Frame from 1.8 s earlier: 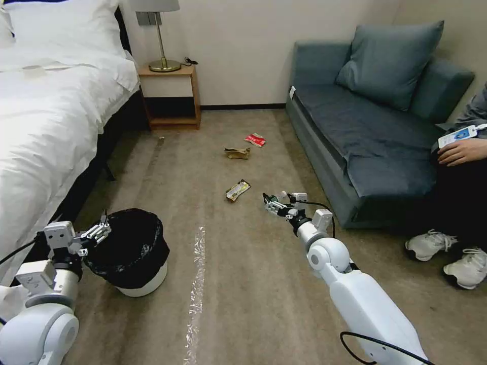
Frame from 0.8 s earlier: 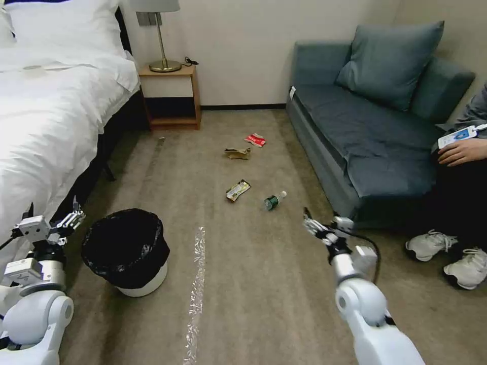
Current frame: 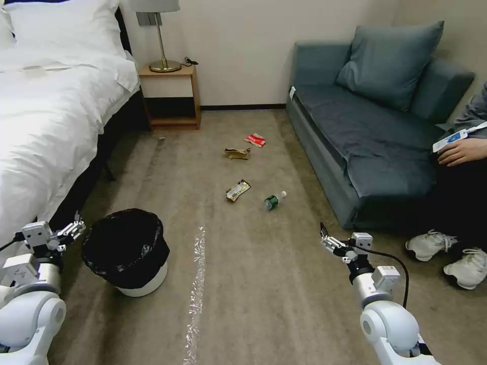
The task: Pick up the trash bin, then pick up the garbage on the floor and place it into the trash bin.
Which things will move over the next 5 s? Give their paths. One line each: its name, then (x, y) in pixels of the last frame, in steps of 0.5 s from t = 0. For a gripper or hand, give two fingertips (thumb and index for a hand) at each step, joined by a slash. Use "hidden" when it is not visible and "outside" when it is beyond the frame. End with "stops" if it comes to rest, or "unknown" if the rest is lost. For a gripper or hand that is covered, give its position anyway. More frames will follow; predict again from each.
white trash bin with black liner: (126, 252) (126, 252) (126, 252) (126, 252) (126, 252) (126, 252) (127, 251) (128, 250) (125, 239) (117, 227) (109, 220)
robot's left gripper: (37, 221)/(80, 213) (55, 231)/(92, 221) (30, 228)/(72, 224) (54, 229)/(90, 223) (62, 231)/(96, 227) (83, 237)/(113, 233) (86, 243)/(109, 240) (95, 239)/(103, 239) (98, 226)/(102, 226) (94, 201)/(96, 201) (77, 188)/(79, 189)
robot's right gripper: (353, 226)/(322, 225) (350, 229)/(319, 229) (345, 231)/(314, 232) (332, 227)/(304, 229) (323, 221)/(295, 222) (321, 220)/(294, 220) (323, 220)/(296, 220) (323, 220)/(296, 219) (329, 220)/(303, 218) (333, 215)/(306, 214) (336, 211)/(309, 210)

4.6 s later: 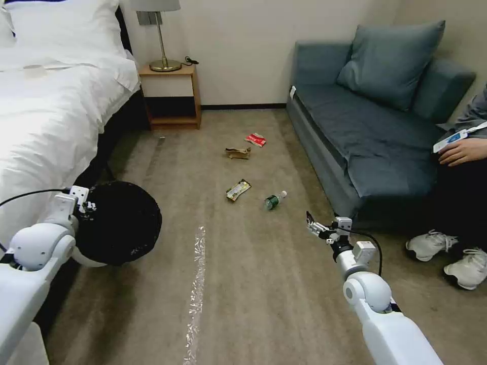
white trash bin with black liner: (116, 224) (108, 218) (101, 215) stops
plastic bottle with green label: (274, 201) (274, 201) (274, 201) (274, 201) (274, 203) (274, 206) (275, 210) (276, 215) (278, 224) (280, 237) (284, 253)
yellow snack wrapper: (238, 190) (238, 190) (238, 190) (238, 190) (238, 191) (238, 194) (238, 198) (238, 202) (238, 211) (239, 223) (239, 236)
human hand: (441, 151)/(439, 160) (440, 151)/(438, 159) (440, 151)/(438, 159) (440, 151)/(438, 159) (442, 153)/(440, 161) outside outside outside (478, 196)/(479, 206) outside outside
robot's left gripper: (91, 200)/(92, 200) (76, 188)/(78, 189) (69, 190)/(71, 190) (68, 189)/(70, 189) (70, 191)/(72, 191) (69, 190)/(71, 191) (72, 189)/(74, 190) stops
robot's right gripper: (334, 214)/(307, 213) (335, 211)/(308, 212) (328, 216)/(302, 217) (326, 217)/(300, 219) (326, 216)/(300, 218) (322, 216)/(296, 218) (317, 216)/(292, 218) (314, 216)/(289, 218) (313, 217)/(288, 218) stops

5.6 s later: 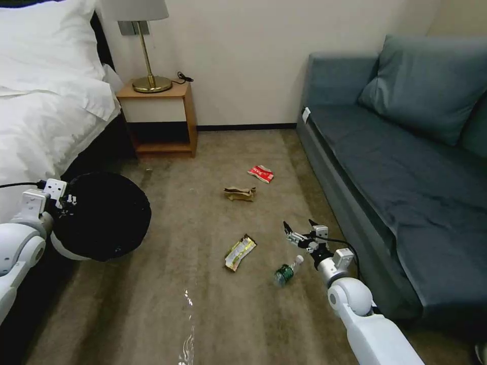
white trash bin with black liner: (101, 217) (101, 217) (98, 221) (104, 225) (109, 231) (113, 236) (111, 235) (108, 235) (109, 234) (111, 233) (126, 232)
plastic bottle with green label: (288, 271) (289, 283) (289, 283) (289, 283) (289, 283) (290, 283) (291, 285) (290, 285) (296, 287) (295, 288) (294, 265)
yellow snack wrapper: (240, 252) (240, 262) stops
robot's left gripper: (72, 191)/(74, 191) (72, 191)/(73, 191) (67, 194)/(69, 194) (74, 202)/(76, 202) (83, 210)/(85, 211) (83, 214)/(85, 214) (82, 213)/(84, 213) (78, 212)/(80, 213) (79, 212)/(81, 212) (80, 211)/(82, 211) (96, 210)/(98, 210)
robot's right gripper: (309, 221)/(285, 223) (306, 223)/(282, 226) (298, 228)/(274, 230) (305, 253)/(282, 249) (299, 263)/(276, 257) (307, 273)/(284, 268) (307, 275)/(285, 270) (303, 276)/(285, 272) (301, 277)/(291, 275) (299, 277)/(292, 275) (299, 252)/(292, 250)

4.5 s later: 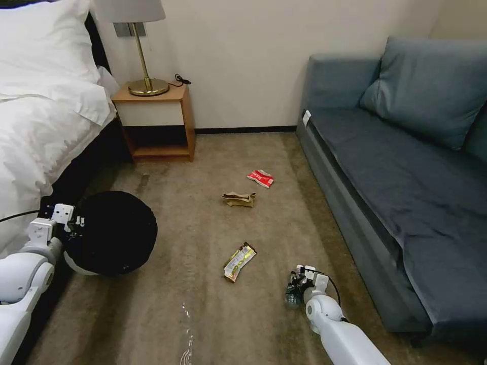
white trash bin with black liner: (111, 233) (126, 232) (157, 229) (162, 225) (168, 220) (173, 215) (166, 215) (156, 216) (149, 216) (145, 216) (145, 217)
plastic bottle with green label: (295, 288) (294, 265) (263, 212) (217, 193) (199, 202) (180, 211) (170, 221) (162, 231) (156, 235) stops
robot's left gripper: (80, 211)/(82, 211) (96, 210)/(98, 210) (126, 209)/(128, 210) (133, 206)/(135, 206) (139, 200)/(141, 200) (146, 199)/(147, 199) (139, 200)/(140, 200) (125, 200)/(126, 200) (114, 201)/(115, 201) stops
robot's right gripper: (299, 277)/(292, 275) (299, 252)/(292, 250) (267, 202)/(260, 201) (214, 181)/(207, 179) (177, 189)/(169, 189) (179, 193)/(165, 193) (194, 189)/(169, 188) (242, 206)/(220, 205) (246, 242)/(223, 245) (247, 273)/(224, 279) (247, 270)/(225, 277)

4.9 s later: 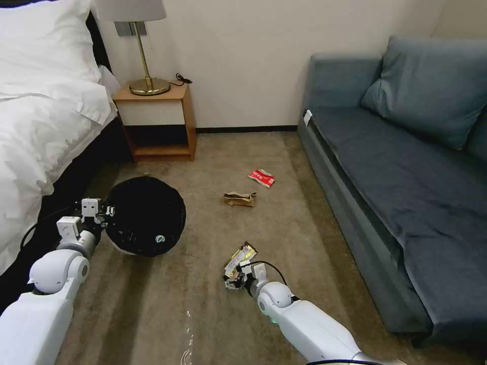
white trash bin with black liner: (145, 217) (144, 217) (144, 217) (146, 217) (148, 217) (150, 217) (152, 217) (153, 217) (154, 217) (155, 217) (159, 215)
plastic bottle with green label: (153, 236) (151, 236) (151, 236) (153, 236) (155, 236) (158, 236) (159, 236) (160, 236) (161, 236) (162, 236) (167, 235)
yellow snack wrapper: (240, 262) (240, 262) (240, 262) (240, 261) (240, 260) (240, 259) (240, 259) (239, 258) (238, 259) (240, 249) (235, 212)
robot's left gripper: (113, 200)/(115, 200) (111, 201)/(113, 201) (111, 202)/(112, 202) (112, 202)/(113, 202) (115, 201)/(117, 201) (118, 201)/(120, 201) (121, 202)/(122, 202) (121, 202)/(123, 202) (122, 202)/(124, 202) (123, 202)/(125, 202) (128, 200)/(130, 200)
robot's right gripper: (246, 270)/(224, 278) (242, 268)/(221, 276) (242, 269)/(221, 278) (242, 269)/(221, 277) (244, 267)/(223, 276) (244, 264)/(223, 274) (238, 264)/(218, 275) (238, 265)/(223, 273) (233, 269)/(230, 271) (233, 265)/(233, 265) (235, 221)/(235, 221)

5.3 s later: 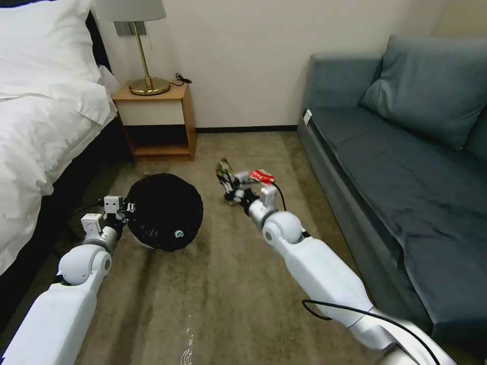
white trash bin with black liner: (164, 212) (163, 210) (163, 210) (157, 209) (150, 206) (148, 204) (146, 204) (145, 204) stops
plastic bottle with green label: (171, 232) (171, 230) (171, 230) (165, 229) (159, 227) (157, 225) (155, 224) (154, 224) stops
yellow snack wrapper: (225, 172) (176, 193) hidden hidden hidden hidden hidden hidden hidden hidden hidden
robot's left gripper: (133, 197)/(135, 197) (134, 194)/(136, 194) (132, 196)/(133, 196) (126, 196)/(128, 196) (115, 192)/(117, 192) (114, 190)/(115, 190) (109, 189)/(111, 189) (109, 190)/(111, 190) (108, 189)/(110, 189) stops
robot's right gripper: (221, 180)/(221, 180) (165, 194)/(165, 194) (166, 216)/(159, 219) (183, 206)/(161, 213) (241, 191)/(217, 194) (266, 204)/(244, 206) (278, 204)/(256, 205) (281, 205)/(259, 206) (281, 205)/(259, 206) stops

